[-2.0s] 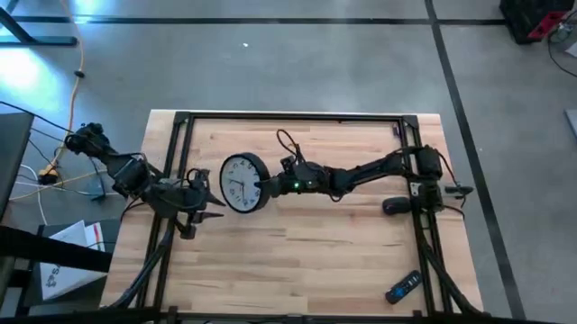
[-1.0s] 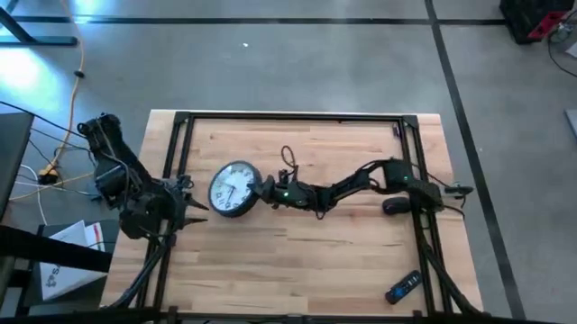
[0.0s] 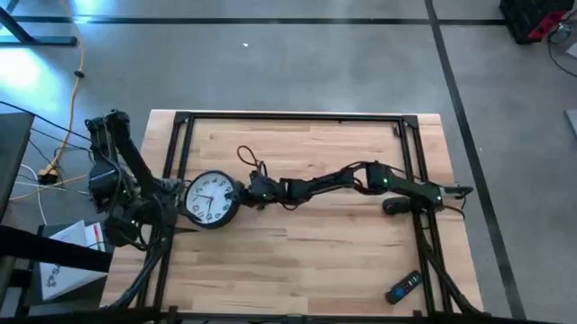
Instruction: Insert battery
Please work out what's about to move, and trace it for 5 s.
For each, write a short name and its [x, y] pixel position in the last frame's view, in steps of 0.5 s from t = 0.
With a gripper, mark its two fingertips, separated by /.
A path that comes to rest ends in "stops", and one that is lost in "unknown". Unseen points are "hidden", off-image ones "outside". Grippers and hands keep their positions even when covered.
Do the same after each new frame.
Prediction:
round black wall clock: [212, 199] [214, 200] [218, 202] [232, 201] [239, 201] [243, 201] [240, 200] [222, 202] [212, 204] stops
left gripper: [199, 230]/[202, 221] [198, 232]/[201, 223] [197, 232]/[200, 223] [200, 227]/[203, 217] [208, 220]/[210, 210] [218, 212]/[219, 202] [225, 207]/[226, 197] [226, 207]/[229, 197] [237, 202]/[240, 193] [259, 191]/[260, 182] [281, 180]/[280, 171]
right gripper: [225, 195]/[233, 199] [228, 195]/[235, 198] [234, 199]/[240, 200] [249, 197]/[255, 199] [258, 199]/[264, 199] [266, 203]/[270, 200] [266, 207]/[270, 203] [254, 215]/[258, 208] [268, 207]/[270, 199] [304, 184]/[304, 177] [340, 161]/[337, 155]

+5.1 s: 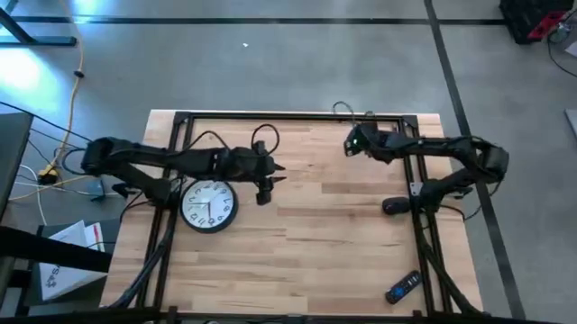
black computer mouse: [397, 206] [397, 206] [397, 206] [397, 206] [397, 206] [397, 206] [397, 206] [396, 206] [392, 204] [377, 190] [376, 180]
left gripper: [287, 177]/[286, 168] [288, 174]/[287, 165] [288, 174]/[288, 165] [291, 173]/[290, 164] [292, 172]/[291, 163] [291, 173]/[290, 164] [290, 174]/[290, 165] [290, 174]/[289, 165] [288, 173]/[287, 164] [283, 173]/[282, 164] [295, 167]/[294, 159]
right gripper: [350, 155]/[346, 149] [370, 163]/[370, 156] [384, 190]/[385, 181] [392, 208]/[393, 193] [393, 212]/[394, 196] [394, 213]/[395, 196] [395, 213]/[396, 197] [394, 213]/[395, 197] [389, 211]/[390, 196] [375, 197]/[378, 182] [374, 186]/[379, 172]

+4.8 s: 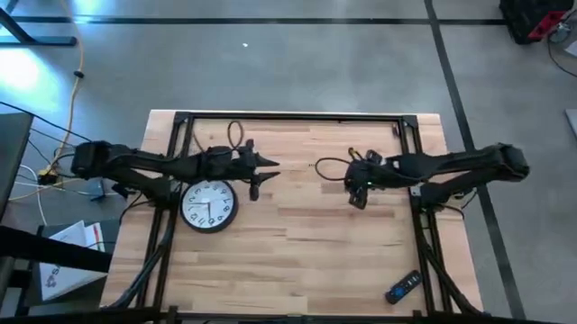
black computer mouse: [370, 180] [387, 179] [382, 168] [356, 163] [329, 158] [321, 157] stops
left gripper: [280, 173]/[279, 164] [317, 159]/[316, 151] [324, 158]/[321, 151] [310, 149]/[307, 142] [296, 140]/[293, 132] [288, 142]/[285, 135] [288, 144]/[286, 137] stops
right gripper: [368, 187]/[372, 173] [383, 185]/[389, 172] [379, 175]/[385, 162] [353, 169]/[360, 157] [327, 164]/[334, 151] [319, 164]/[326, 151] [319, 161]/[327, 148] [334, 144]/[343, 134] [375, 129]/[384, 126] [387, 131]/[397, 129] [391, 131]/[400, 130]

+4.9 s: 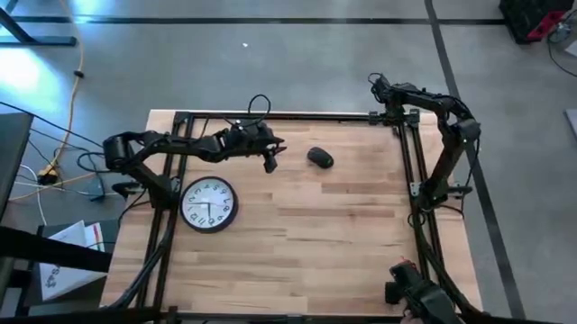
black computer mouse: [320, 157] [320, 157] [320, 157] [320, 157] [320, 157] [320, 157] [320, 157] [320, 157] [320, 157] [315, 162] [303, 171]
small battery: [396, 131] [396, 131] [391, 132] [386, 132] [383, 132] [381, 131] hidden hidden hidden hidden hidden
left gripper: [287, 148]/[285, 140] [287, 148]/[285, 140] [287, 148]/[285, 140] [287, 148]/[285, 140] [287, 148]/[285, 140] [287, 148]/[285, 140] [287, 150]/[285, 142] [287, 153]/[286, 145] [289, 163]/[288, 155] [291, 179]/[291, 171] [289, 189]/[289, 180]
right gripper: [391, 131]/[400, 130] [392, 131]/[398, 130] [388, 131]/[393, 131] [383, 130]/[388, 129] [380, 131]/[385, 130] [378, 132]/[383, 131] [372, 135]/[376, 134] [363, 139]/[366, 138] [342, 147]/[346, 145] [324, 161]/[327, 158] [311, 175]/[314, 171]

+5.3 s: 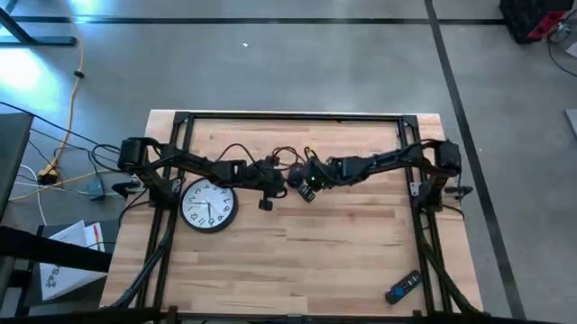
black computer mouse: [296, 176] [295, 176] [292, 178] [290, 179] [287, 180] [287, 181] [287, 183] [287, 187] [287, 191] stops
left gripper: [286, 192]/[287, 183] [286, 186]/[285, 177] [287, 188]/[288, 179] [288, 190]/[291, 181] [288, 190]/[293, 181] [288, 188]/[293, 179] [288, 190]/[293, 182] [287, 195]/[291, 186] [286, 200]/[289, 191] stops

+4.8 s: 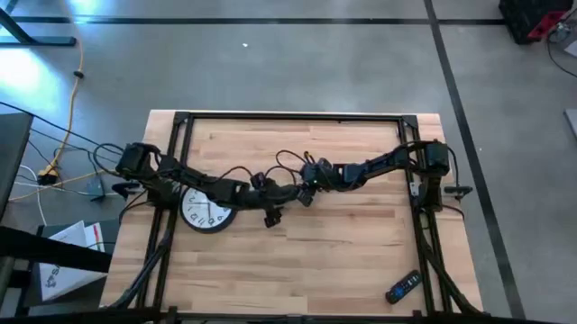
black computer mouse: [286, 193] [288, 193] [288, 194] [289, 196] [289, 196] [290, 196] [290, 196] [289, 196] [274, 190] [257, 183] [250, 179]
left gripper: [287, 203]/[286, 192] [287, 202]/[285, 191] [288, 202]/[286, 190] [288, 204]/[288, 193] [289, 204]/[288, 193] [294, 206]/[291, 193] [295, 206]/[292, 193] [291, 203]/[290, 193] [276, 197]/[273, 188] [257, 191]/[253, 180] [250, 187]/[244, 176]

